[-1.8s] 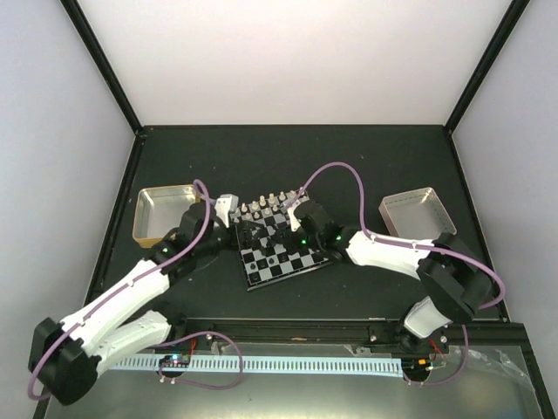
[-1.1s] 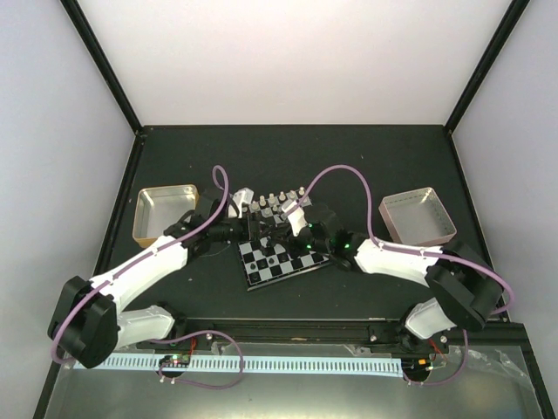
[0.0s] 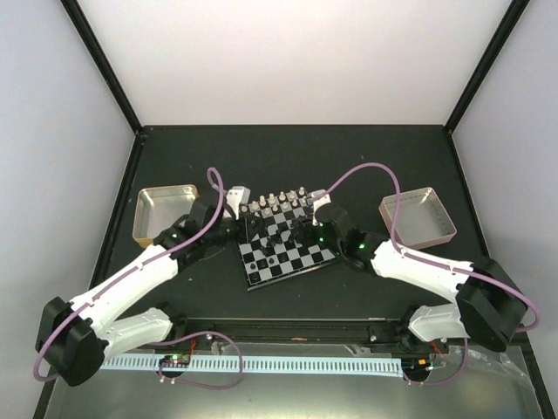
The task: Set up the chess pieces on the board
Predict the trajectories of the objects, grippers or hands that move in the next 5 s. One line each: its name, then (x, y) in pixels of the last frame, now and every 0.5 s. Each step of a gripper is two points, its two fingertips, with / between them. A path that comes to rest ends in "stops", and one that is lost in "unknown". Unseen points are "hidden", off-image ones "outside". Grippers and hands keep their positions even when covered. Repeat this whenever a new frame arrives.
black chess piece: (263, 227) (273, 250) hidden hidden hidden hidden (285, 264) stops
left gripper: (263, 223)/(262, 229) (275, 249)/(271, 252) (284, 264)/(280, 265) (289, 270)/(284, 271) (290, 265)/(284, 268) (292, 254)/(285, 259) (280, 240)/(273, 248) (241, 221)/(236, 235) (214, 209)/(212, 225) stops
right gripper: (291, 223)/(292, 236) (316, 232)/(318, 245) (324, 230)/(325, 244) (327, 229)/(329, 243) (327, 229)/(329, 243) (326, 229)/(328, 243) (319, 228)/(321, 242) (302, 226)/(303, 239) (286, 228)/(290, 238) (275, 235)/(282, 240) (272, 239)/(279, 242)

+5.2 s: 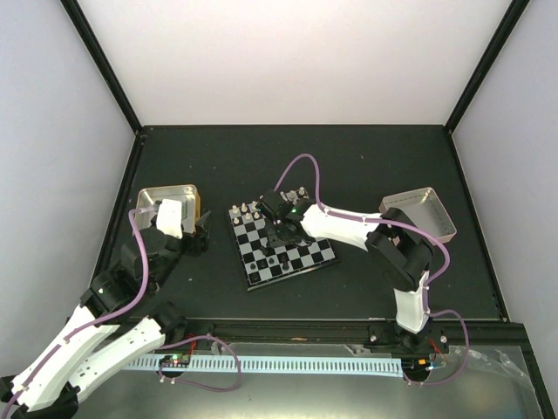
left gripper: (211, 210)/(208, 226) (211, 210)/(208, 226) (211, 210)/(208, 226) (212, 210)/(209, 226) (212, 210)/(209, 226) (212, 211)/(209, 227) (212, 211)/(209, 227) (213, 211)/(210, 227) (232, 216)/(228, 232) (266, 216)/(254, 234) (272, 216)/(262, 230)
right gripper: (273, 240)/(278, 242) (282, 244)/(288, 245) (288, 251)/(294, 251) (287, 255)/(294, 255) (285, 246)/(293, 246) (282, 244)/(290, 244) (281, 243)/(287, 244) (281, 242)/(286, 244) (286, 231)/(288, 237) (272, 223)/(273, 227) (270, 223)/(270, 227)

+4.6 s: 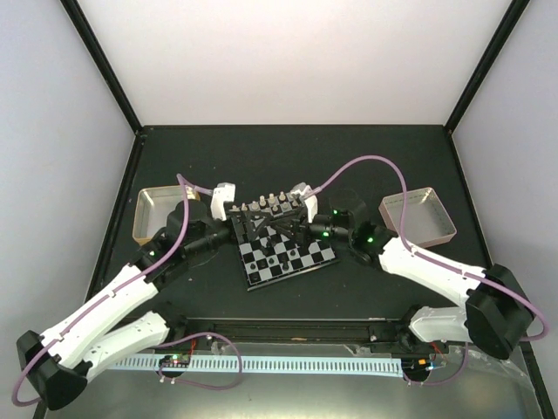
left gripper: (271, 216)/(258, 235) (272, 216)/(263, 230) (273, 217)/(268, 225) (264, 221)/(261, 227) (248, 239)/(246, 243) (254, 252)/(250, 256) (260, 248)/(255, 253) (259, 245)/(255, 251) (261, 245)/(256, 251) (257, 244)/(253, 251) (258, 249)/(253, 256)
right gripper: (270, 222)/(271, 226) (270, 223)/(270, 228) (269, 224)/(270, 229) (283, 219)/(275, 237) (292, 218)/(289, 235) (293, 219)/(291, 235) (295, 219)/(292, 235) (296, 219)/(293, 235) (296, 219)/(294, 235) (297, 219)/(295, 235) (308, 219)/(306, 236)

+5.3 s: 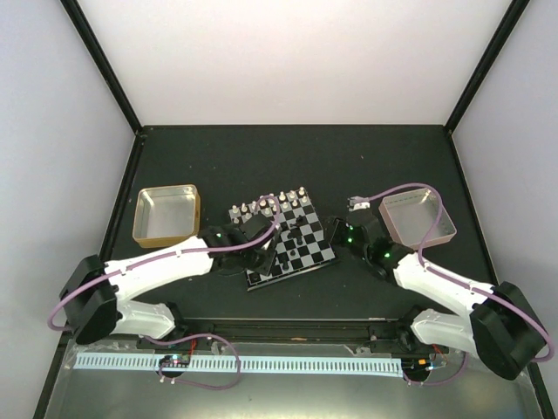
black chess piece: hidden hidden hidden hidden (269, 243) (269, 243) (269, 243) (269, 243) (267, 240) (265, 237) (262, 233)
left gripper: (272, 264)/(265, 270) (277, 268)/(270, 272) (280, 270)/(271, 273) (274, 258)/(266, 264) (246, 238)/(242, 250) (231, 229)/(230, 245) (233, 229)/(232, 245) (235, 229)/(234, 245) (243, 229)/(241, 242) (253, 228)/(251, 237) (263, 228)/(260, 233)
right gripper: (329, 219)/(326, 238) (333, 220)/(330, 240) (335, 220)/(331, 241) (320, 215)/(319, 234) (283, 226)/(287, 241) (265, 237)/(270, 248) (267, 240)/(272, 247) (269, 244)/(274, 247) (267, 242)/(271, 245) (263, 238)/(267, 243) (260, 235)/(262, 241)

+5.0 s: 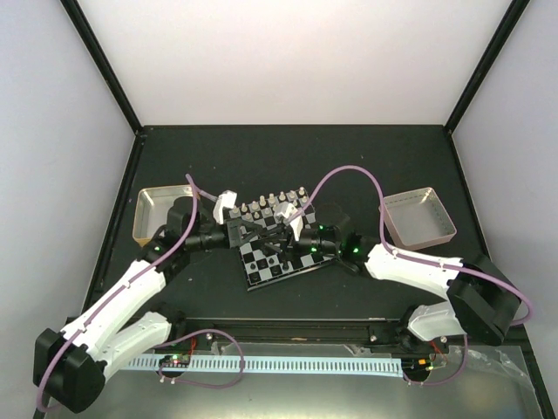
black chess piece: (262, 233) (254, 229) (272, 246) (291, 256) hidden hidden hidden (310, 259) stops
left gripper: (263, 228)/(261, 232) (255, 226)/(253, 231) (274, 244)/(270, 248) (298, 258)/(294, 261) (309, 266)/(305, 269) (313, 263)/(308, 266) (314, 262)/(307, 266) (305, 247)/(298, 253) (269, 230)/(265, 240) (258, 230)/(254, 242) (256, 230)/(252, 242)
right gripper: (260, 235)/(262, 241) (270, 229)/(272, 239) (320, 215)/(318, 234) (341, 218)/(335, 238) (346, 219)/(338, 238) (348, 218)/(340, 237) (349, 218)/(341, 237) (341, 220)/(335, 240) (315, 239)/(314, 256) (302, 248)/(306, 263) (300, 247)/(304, 260)

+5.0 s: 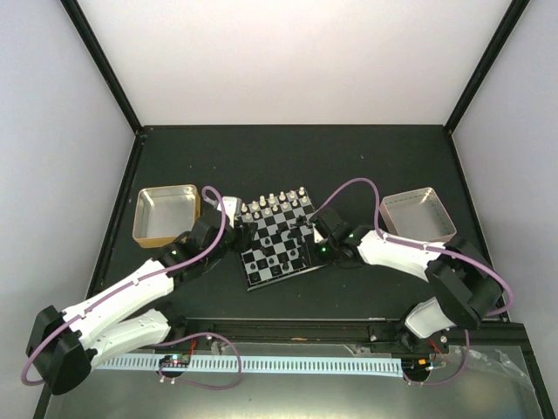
left gripper: (256, 230)/(253, 242) (250, 230)/(247, 242) (246, 230)/(244, 242) (245, 230)/(242, 242) (244, 230)/(242, 242) (244, 230)/(242, 243) (244, 230)/(242, 243) (244, 230)/(242, 243) (244, 230)/(242, 243) (246, 230)/(243, 243) (270, 221)/(261, 237)
right gripper: (301, 248)/(304, 261) (290, 237)/(295, 248) (284, 232)/(290, 242) (283, 235)/(290, 243) (294, 245)/(300, 251) (301, 253)/(307, 258) (300, 254)/(306, 257) (296, 248)/(303, 252) (293, 246)/(300, 251) (296, 244)/(303, 249) (279, 224)/(281, 231)

